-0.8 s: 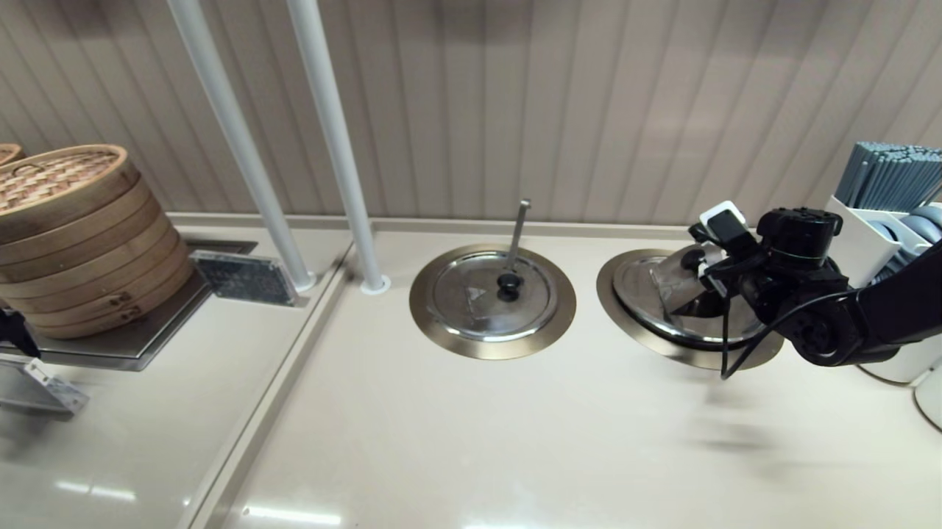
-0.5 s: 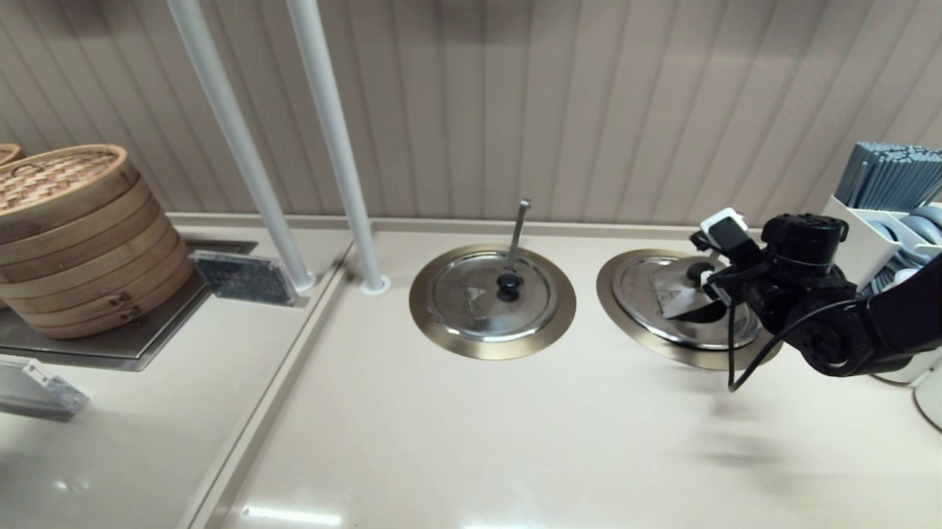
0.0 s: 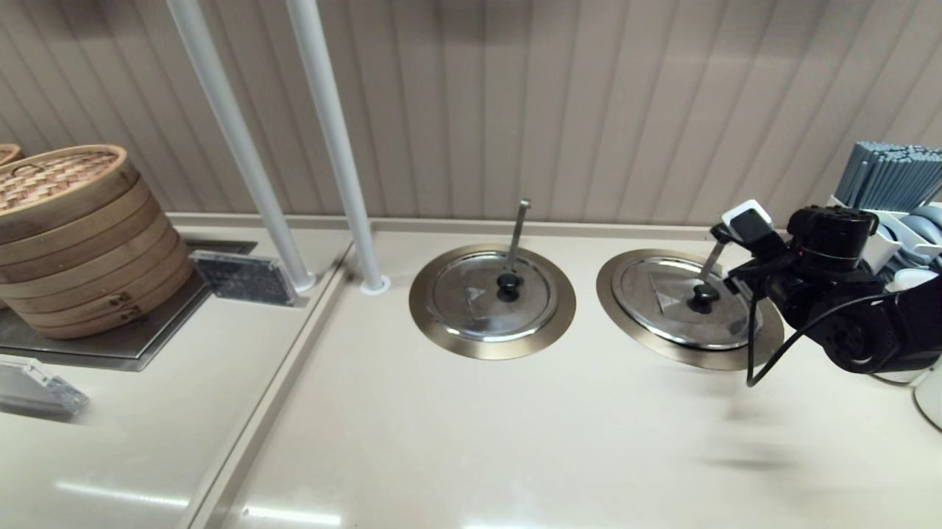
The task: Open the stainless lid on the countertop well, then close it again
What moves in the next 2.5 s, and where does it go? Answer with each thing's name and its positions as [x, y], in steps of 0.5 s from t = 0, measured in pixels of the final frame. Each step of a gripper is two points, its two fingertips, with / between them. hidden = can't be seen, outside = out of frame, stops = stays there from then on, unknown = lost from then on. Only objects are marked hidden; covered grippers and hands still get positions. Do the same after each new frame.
robot's right gripper: [726, 269]/[794, 233] [711, 229]/[787, 214] [691, 231]/[761, 224] [703, 225]/[736, 224] [807, 266]/[808, 266] outside

